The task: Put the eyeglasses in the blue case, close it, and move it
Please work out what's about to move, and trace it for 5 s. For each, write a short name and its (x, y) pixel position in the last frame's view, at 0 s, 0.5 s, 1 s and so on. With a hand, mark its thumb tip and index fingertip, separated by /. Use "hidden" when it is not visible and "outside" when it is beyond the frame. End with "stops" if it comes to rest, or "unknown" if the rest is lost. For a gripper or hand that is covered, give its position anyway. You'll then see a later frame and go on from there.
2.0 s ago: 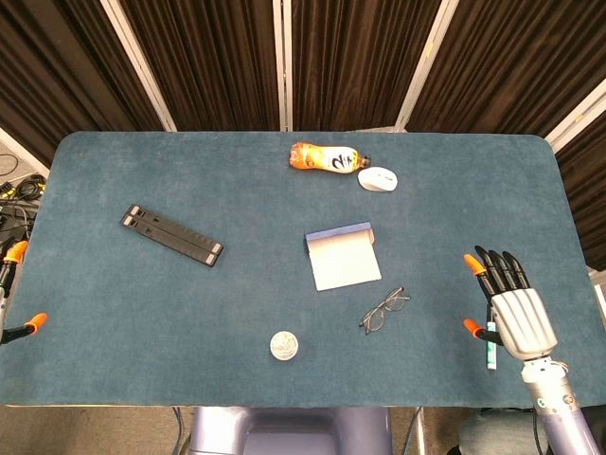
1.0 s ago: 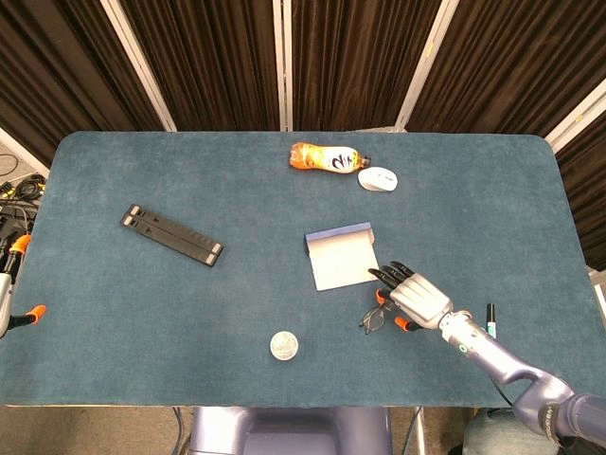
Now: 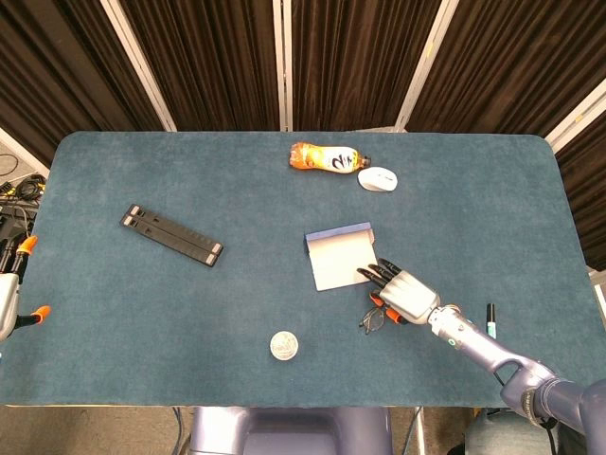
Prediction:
thin-framed eyeglasses: (384, 309) (384, 309) (384, 307) (363, 289) (341, 269) (333, 255) (334, 249) (337, 245) stops
right robot hand: (387, 310)/(381, 304) (384, 308)/(381, 305) (384, 306)/(382, 303) (366, 290)/(364, 286) (344, 270)/(342, 266) (336, 255)/(333, 252) (337, 248)/(335, 243) (340, 244)/(333, 226) (343, 246)/(328, 207) (350, 251)/(333, 207) (353, 247)/(336, 200)

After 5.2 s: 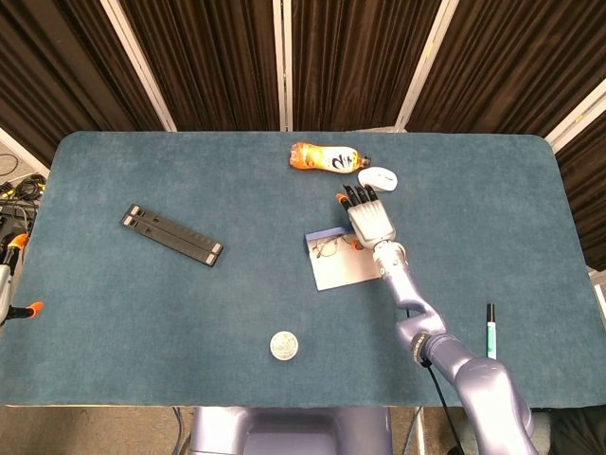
thin-framed eyeglasses: (337, 244) (336, 244) (336, 244) (336, 244) (336, 244) (336, 244) (336, 244) (335, 242) (331, 237) (329, 234) (332, 245)
blue eyeglasses case: (342, 256) (342, 256) (342, 256) (342, 256) (342, 256) (342, 256) (342, 256) (341, 253) (337, 246) (334, 241) (337, 249)
left robot hand: (42, 303)/(26, 234) (47, 306)/(34, 236) stops
right robot hand: (354, 244)/(337, 195) (354, 261)/(332, 214) (375, 290)/(350, 248) (369, 287)/(346, 247) (365, 284)/(343, 246) (363, 283)/(342, 247) (361, 283)/(342, 248) (359, 282)/(341, 248) (353, 273)/(339, 244) (348, 265)/(339, 245) (351, 271)/(346, 257)

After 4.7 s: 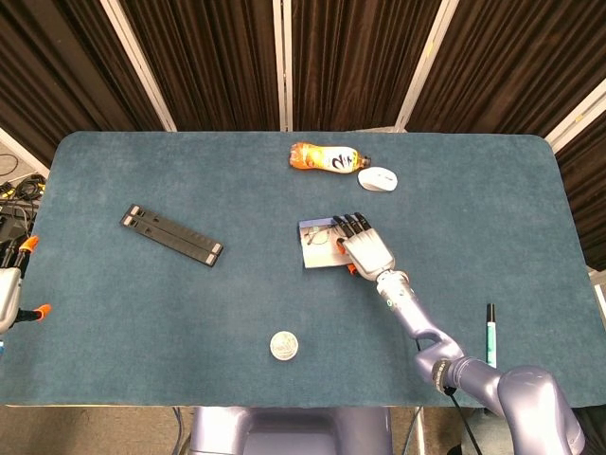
thin-framed eyeglasses: (329, 234) (334, 252) (349, 291) (335, 289) (327, 287) hidden hidden hidden hidden hidden hidden
blue eyeglasses case: (334, 241) (338, 255) (353, 289) (336, 288) (328, 286) stops
right robot hand: (347, 264)/(340, 247) (354, 275)/(349, 264) (374, 301)/(367, 294) (359, 296)/(351, 288) (346, 288)/(337, 281) (337, 283)/(312, 253) (330, 280)/(294, 234) (337, 294)/(298, 251) (339, 304)/(303, 270) (333, 302)/(308, 278) (351, 300)/(317, 261)

